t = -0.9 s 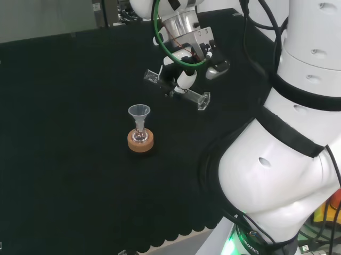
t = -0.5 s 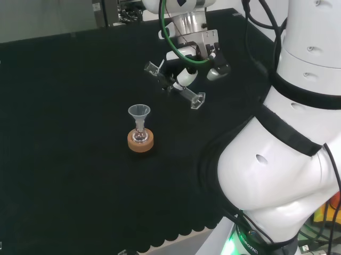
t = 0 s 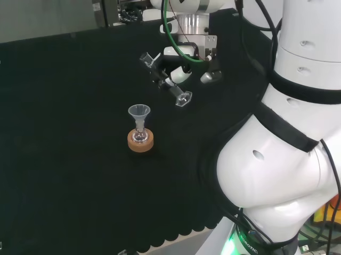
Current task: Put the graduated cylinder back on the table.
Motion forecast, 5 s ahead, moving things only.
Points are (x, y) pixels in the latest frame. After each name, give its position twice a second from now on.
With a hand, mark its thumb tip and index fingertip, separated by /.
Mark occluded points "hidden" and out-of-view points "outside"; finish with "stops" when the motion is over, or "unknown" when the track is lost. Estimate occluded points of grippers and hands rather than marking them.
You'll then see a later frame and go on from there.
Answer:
clear glass graduated cylinder: (165, 79) (153, 75) (143, 73) (138, 73) (139, 73) (142, 74) (143, 76) (145, 78) stops
five-fingered robot hand: (161, 85)/(152, 71) (151, 81)/(142, 66) (140, 79)/(133, 65) (134, 78)/(129, 64) (136, 78)/(131, 64) (138, 79)/(133, 66) (139, 81)/(135, 68) (140, 83)/(136, 70) (141, 83)/(136, 70) (141, 82)/(134, 68) (141, 81)/(133, 63)

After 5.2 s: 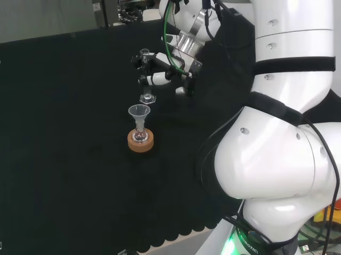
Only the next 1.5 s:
five-fingered robot hand: (141, 80)/(133, 62) (144, 76)/(139, 51) (153, 67)/(148, 44) (160, 56)/(157, 29)

